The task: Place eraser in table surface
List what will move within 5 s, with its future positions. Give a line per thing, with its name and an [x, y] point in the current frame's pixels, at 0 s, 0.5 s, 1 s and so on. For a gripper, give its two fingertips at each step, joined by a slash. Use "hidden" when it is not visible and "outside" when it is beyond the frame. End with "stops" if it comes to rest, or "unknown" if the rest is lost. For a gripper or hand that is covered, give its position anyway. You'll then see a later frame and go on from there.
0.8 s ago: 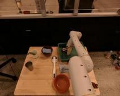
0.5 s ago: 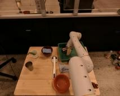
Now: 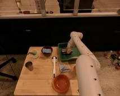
black and white striped eraser: [67, 51] [67, 51] [67, 51] [67, 51] [66, 51] [66, 51] [66, 51] [66, 51] [66, 51] [65, 52] [64, 53]
robot's right gripper: [67, 53]/[67, 50] [67, 51]/[67, 51] [67, 51]/[67, 50] [67, 50]/[67, 49] [67, 50]/[67, 50] [67, 51]/[67, 50] [67, 51]/[67, 50] [67, 51]/[67, 50] [66, 51]/[66, 51] [65, 52]/[65, 51] [65, 52]/[64, 52]

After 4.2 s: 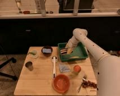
black and white striped eraser: [66, 51] [65, 52] [63, 53] [61, 54] [60, 55] [58, 56] [57, 57] [55, 58] [53, 58] [52, 59] [50, 60]
robot's right gripper: [66, 51]/[66, 51] [65, 52]/[65, 51] [64, 52]/[64, 52] [63, 53]/[63, 52] [62, 54]/[62, 53] [61, 54]/[61, 54] [59, 56]/[59, 55] [57, 57]/[57, 56] [55, 58]/[55, 57] [53, 59]/[53, 59] [51, 60]/[50, 60]

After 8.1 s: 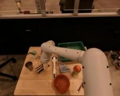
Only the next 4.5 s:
black and white striped eraser: [43, 68] [43, 68] [43, 68] [42, 69] [42, 70] stops
robot's right gripper: [42, 68]/[42, 67] [42, 68]/[42, 67] [43, 68]/[42, 67] [42, 69]/[42, 68] [42, 70]/[42, 69] [42, 70]/[41, 69] [42, 71]/[41, 69] [44, 74]/[38, 66] [45, 74]/[38, 65] [45, 74]/[38, 65]

